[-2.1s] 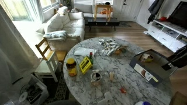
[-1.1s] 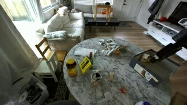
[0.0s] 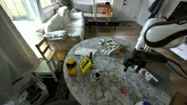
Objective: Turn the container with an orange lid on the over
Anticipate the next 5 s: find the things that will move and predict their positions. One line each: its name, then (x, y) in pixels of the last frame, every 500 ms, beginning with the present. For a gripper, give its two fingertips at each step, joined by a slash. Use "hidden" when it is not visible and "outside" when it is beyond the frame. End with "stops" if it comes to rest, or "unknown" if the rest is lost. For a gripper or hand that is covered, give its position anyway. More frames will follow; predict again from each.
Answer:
small clear container with orange lid: (124, 90) (124, 90) (124, 90) (124, 90) (124, 90) (124, 90) (124, 90) (124, 90) (124, 89) (124, 88) (124, 85)
gripper: (136, 73)/(125, 72) (138, 73)/(128, 71) (137, 79)/(127, 77) (136, 79)/(126, 77) (136, 79)/(125, 77) (130, 82)/(119, 80) (129, 84)/(118, 83) (128, 86)/(119, 86) (130, 87)/(120, 87) (128, 90)/(123, 90) (129, 84)/(123, 83)

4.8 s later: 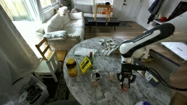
small clear container with orange lid: (125, 87) (124, 80) (124, 74) hidden (126, 73) stops
gripper: (129, 88)/(123, 87) (129, 81)/(123, 79) (125, 77)/(120, 74) (128, 76)/(121, 73) (129, 78)/(119, 73) (131, 75)/(122, 69) (130, 75)/(121, 68) (131, 75)/(123, 69) (130, 76)/(124, 71) (130, 76)/(125, 72) (128, 75)/(124, 71)

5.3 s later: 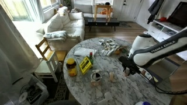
small clear container with orange lid: (127, 72) hidden hidden hidden (128, 75) (128, 75) (128, 75) (129, 75) (128, 76) (126, 76) hidden
gripper: (129, 75)/(124, 71) (129, 75)/(125, 72) (129, 78)/(123, 74) (131, 79)/(121, 74) (130, 77)/(121, 71) (131, 77)/(122, 71) (135, 78)/(126, 71) (132, 78)/(126, 74) (131, 79)/(126, 76) (126, 79)/(121, 76) (129, 76)/(124, 73)

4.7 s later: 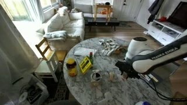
small clear container with orange lid: (125, 75) hidden hidden hidden hidden hidden hidden hidden hidden hidden (121, 76)
gripper: (127, 78)/(122, 75) (129, 76)/(124, 72) (127, 76)/(122, 74) (126, 76)/(121, 74) (125, 76)/(120, 74) (125, 76)/(120, 74) (124, 76)/(120, 74) (125, 78)/(119, 75) (127, 79)/(118, 75) (130, 77)/(120, 73) (128, 78)/(118, 73)

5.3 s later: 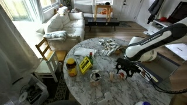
small clear container with orange lid: (121, 76) (121, 76) (121, 76) (123, 75) (126, 75) (128, 74) (132, 73) (131, 74) (127, 73) (125, 74) (124, 74)
gripper: (126, 79)/(118, 74) (126, 78)/(117, 72) (125, 77)/(120, 74) (127, 76)/(123, 72) (132, 74)/(128, 71) (133, 74)/(129, 70) (134, 75)/(130, 71) (134, 74)/(129, 71) (131, 72)/(126, 69) (130, 72)/(124, 69) (130, 75)/(122, 70)

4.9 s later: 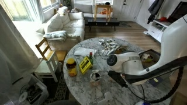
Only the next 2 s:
gripper: (131, 75)/(122, 70) (129, 75)/(120, 69) (136, 73)/(125, 69) (146, 73)/(133, 72) (149, 68)/(137, 70)

